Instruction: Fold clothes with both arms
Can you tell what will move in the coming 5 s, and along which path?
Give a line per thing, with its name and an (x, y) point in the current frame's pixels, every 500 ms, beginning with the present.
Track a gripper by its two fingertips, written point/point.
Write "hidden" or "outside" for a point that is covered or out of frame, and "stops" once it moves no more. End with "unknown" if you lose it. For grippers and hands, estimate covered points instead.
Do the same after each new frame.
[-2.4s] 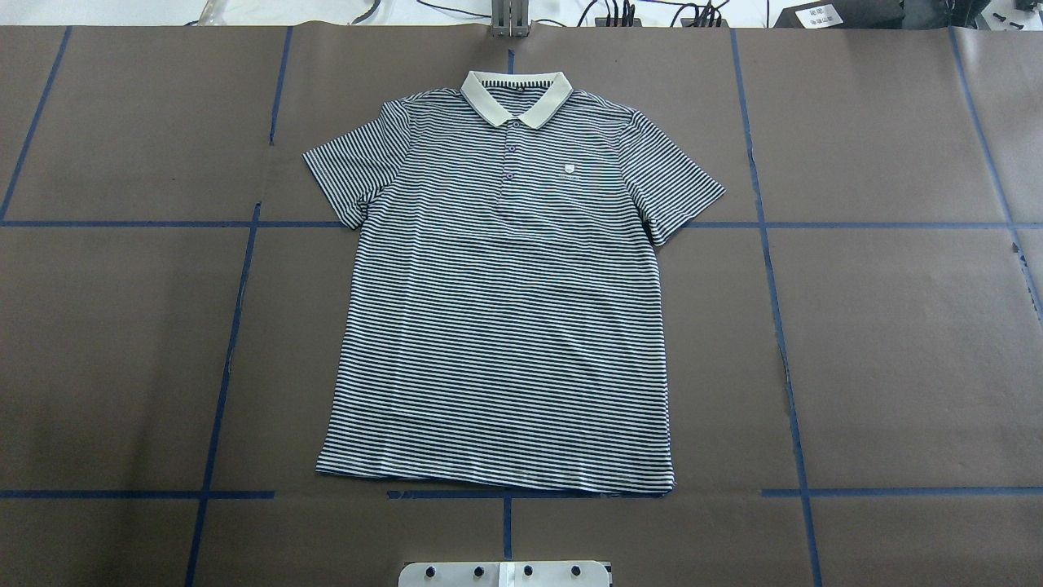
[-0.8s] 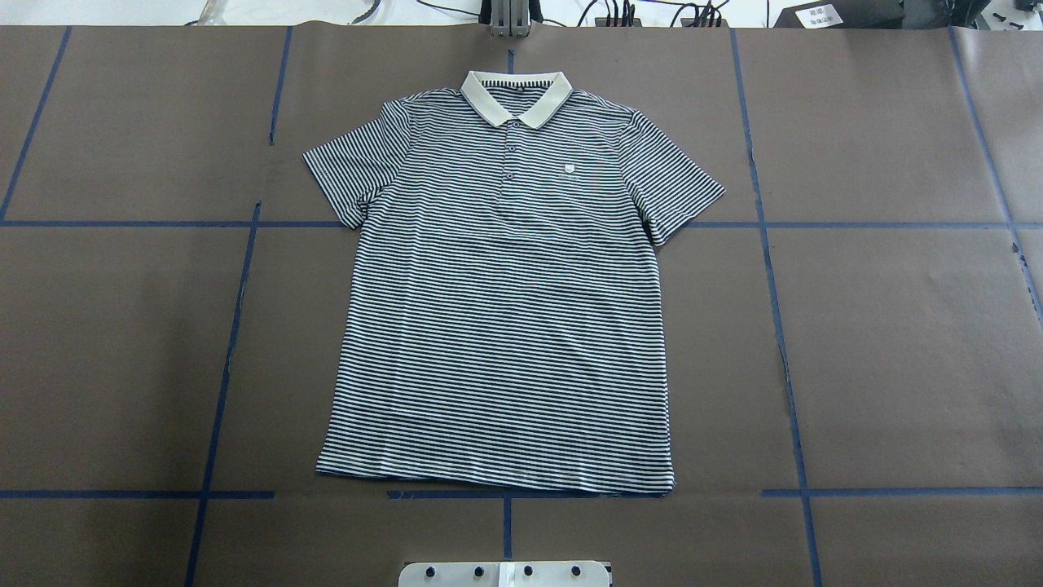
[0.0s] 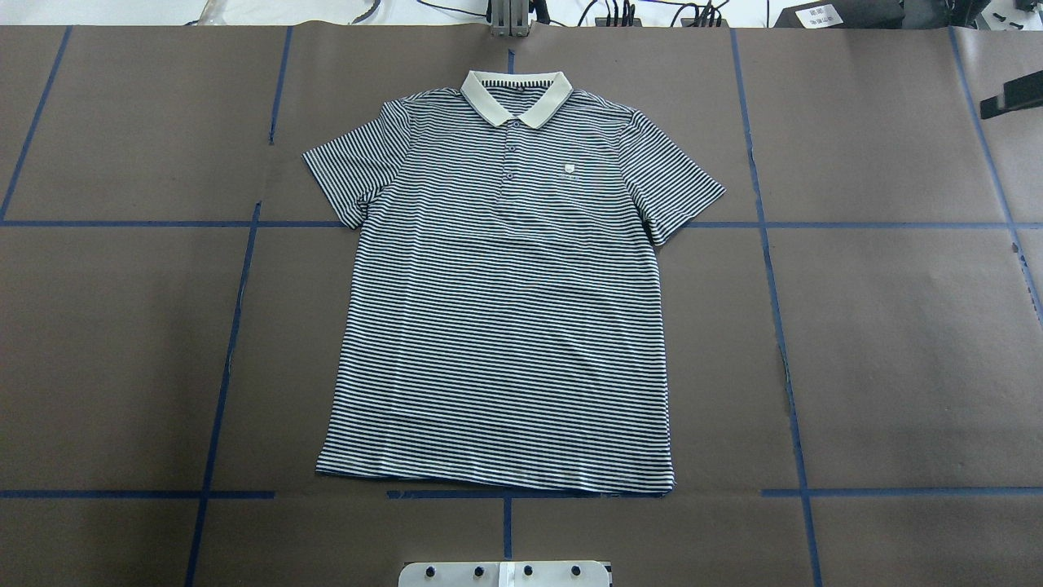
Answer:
robot's right gripper: (974, 115)/(1031, 115) (764, 120)/(815, 127) (709, 133)/(748, 138) (698, 162)/(733, 166) (700, 183)/(732, 185) (701, 190)/(731, 193) (702, 193)/(730, 195) (713, 195)/(718, 195) (705, 187)/(705, 187) (645, 163)/(645, 163) (579, 170)/(580, 170)

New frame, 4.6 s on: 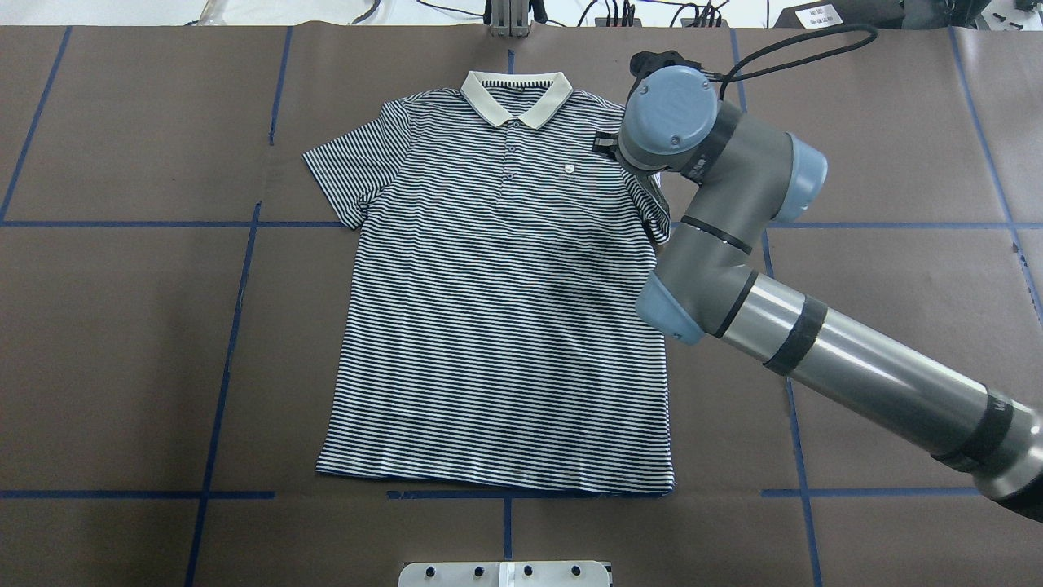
robot's left gripper: outside outside outside outside outside (88, 52)/(136, 78) (206, 79)/(255, 90) (274, 129)/(312, 132) (300, 151)/(328, 153) stops
robot's right gripper: (630, 164)/(631, 164) (574, 170)/(575, 170) (549, 166)/(551, 167) (522, 140)/(567, 156) (621, 65)/(683, 73) (843, 63)/(904, 55) (993, 94)/outside (1009, 107)/outside (1013, 112)/outside (1015, 118)/outside (1018, 123)/outside

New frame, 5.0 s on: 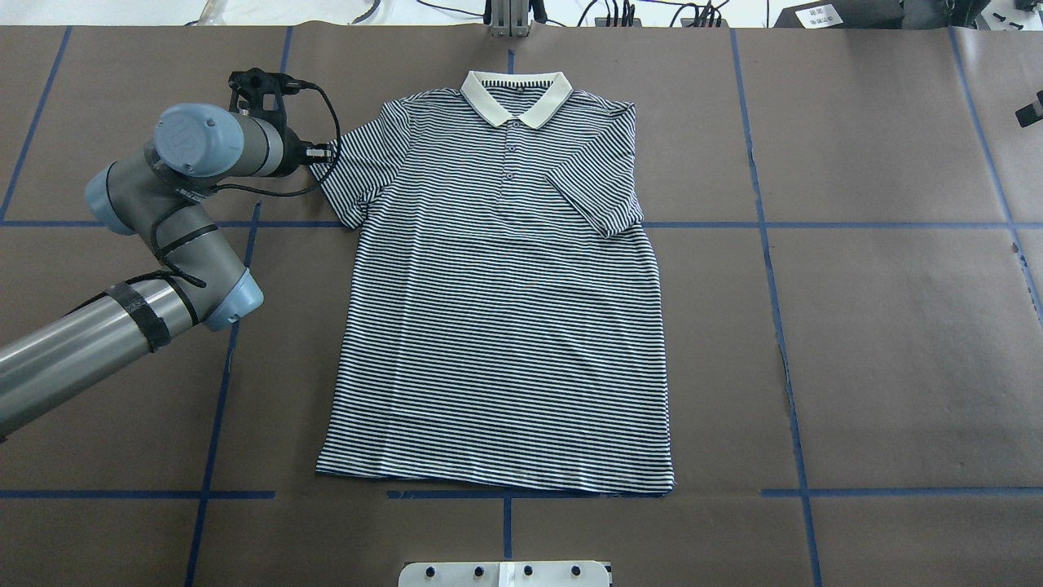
robot's left gripper: (302, 156)/(328, 157) (316, 153)/(319, 153) (334, 139)/(334, 139) (385, 134)/(385, 134) (453, 153)/(454, 153) (461, 157)/(483, 158) (405, 170)/(463, 185) (321, 219)/(379, 238) (274, 311)/(330, 323) (306, 407)/(333, 406) (313, 445)/(340, 445)
robot's right gripper: (1018, 123)/outside (1018, 124)/outside (1019, 124)/outside (1019, 123)/outside (1018, 124)/outside (1012, 117)/outside (897, 134)/(959, 134) (732, 276)/(799, 285) (654, 410)/(721, 424) (653, 423)/(719, 438) (653, 422)/(720, 437)

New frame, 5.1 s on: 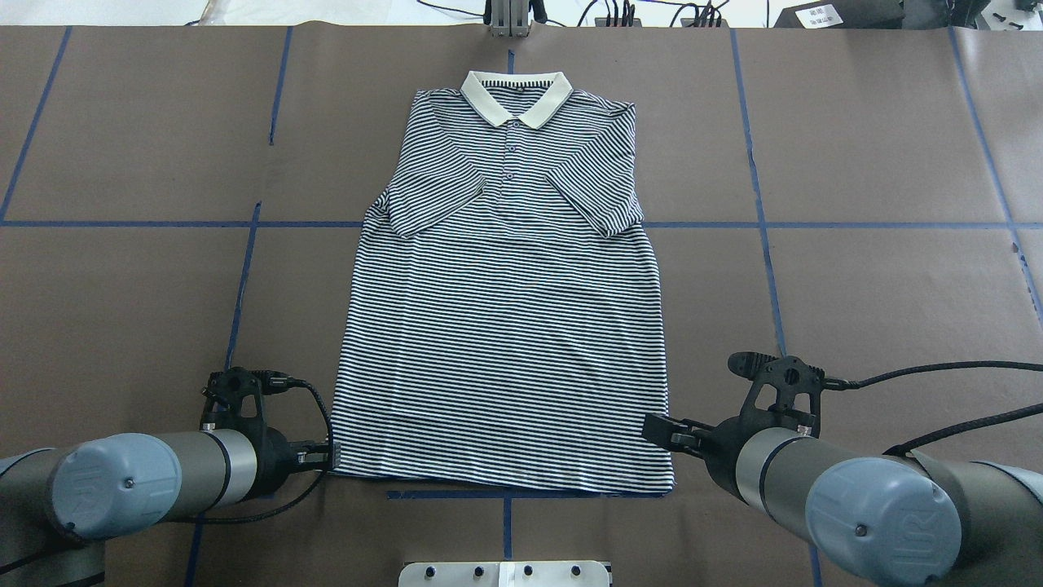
robot's left gripper: (313, 448)/(340, 448) (314, 451)/(339, 451) (316, 455)/(339, 455) (323, 457)/(336, 457) (329, 456)/(330, 457) (313, 459)/(339, 459) (316, 460)/(336, 460) (329, 459)/(331, 459) (333, 459)/(334, 459) (344, 451)/(345, 451) (347, 440)/(348, 440)
robot's right gripper: (653, 422)/(720, 437) (654, 421)/(720, 436) (656, 422)/(722, 437) (656, 420)/(722, 435) (656, 420)/(722, 435) (656, 420)/(722, 435) (655, 420)/(722, 435) (656, 420)/(722, 435) (660, 424)/(719, 440) (661, 456)/(707, 469) (651, 489)/(690, 498)

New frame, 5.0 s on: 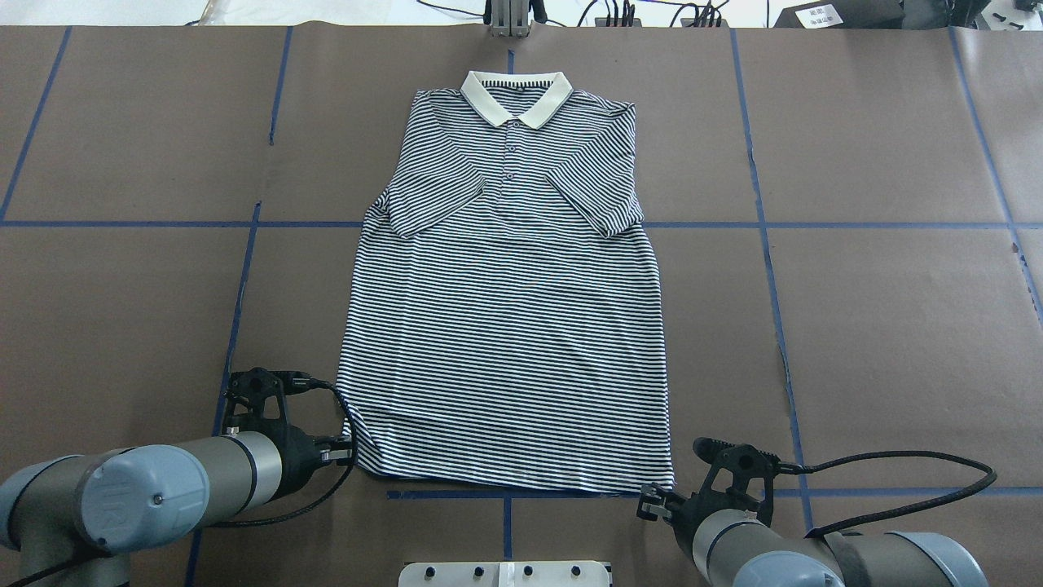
striped polo shirt: (507, 292) (507, 292) (507, 292) (507, 292) (507, 292) (508, 292) (512, 308) (518, 343) (523, 286) (519, 261) (517, 254)
robot's left gripper: (347, 440)/(348, 440) (346, 433)/(347, 433) (346, 431)/(347, 431) (346, 431)/(347, 431) (347, 431)/(348, 431) (345, 429)/(345, 429) (318, 458)/(319, 458) (307, 478)/(309, 478) (333, 338)/(334, 338) (346, 216)/(347, 216) (375, 171)/(376, 171)
robot's right gripper: (651, 489)/(690, 498) (650, 479)/(682, 486) (650, 465)/(682, 471) (639, 463)/(669, 469) (641, 462)/(667, 467) (661, 460)/(661, 460) (677, 472)/(678, 472) (714, 475)/(715, 475) (731, 363)/(731, 363) (691, 274)/(692, 274) (670, 207)/(670, 207)

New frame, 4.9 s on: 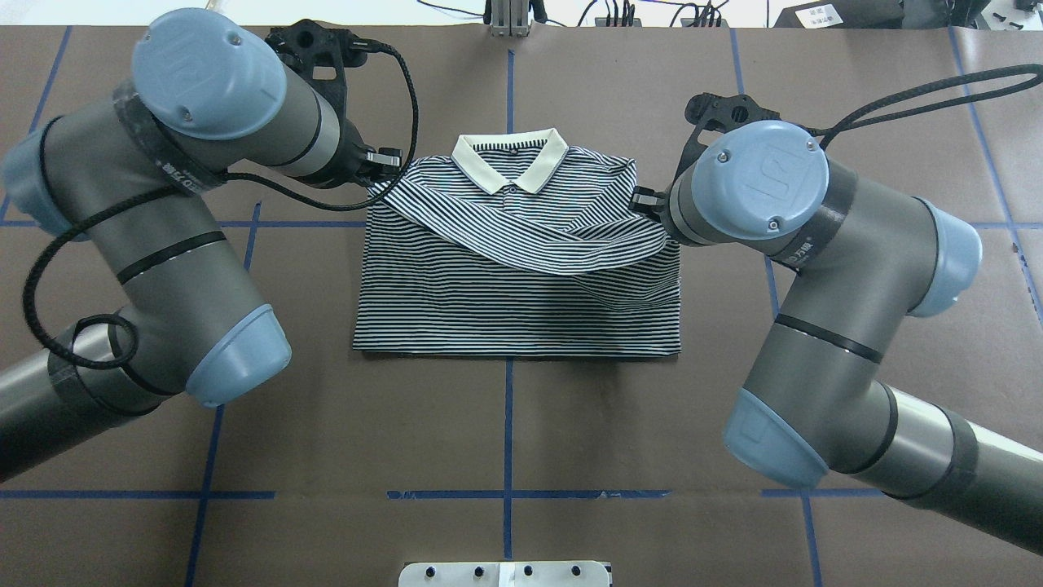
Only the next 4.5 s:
striped polo shirt: (517, 254) (517, 253) (518, 251) (518, 251) (518, 251) (518, 251) (518, 251) (518, 251) (503, 248) (454, 235)
robot's left gripper: (368, 178)/(369, 178) (380, 160)/(382, 160) (374, 161)/(375, 162) (355, 169)/(383, 174) (322, 224)/(378, 238) (321, 302)/(367, 312) (348, 328)/(373, 332) (360, 331)/(374, 333) (343, 298)/(343, 298) (270, 186)/(271, 186)
robot's right gripper: (672, 223)/(672, 223) (660, 184)/(660, 185) (666, 192)/(666, 192) (661, 196)/(679, 200) (653, 183)/(709, 188) stops

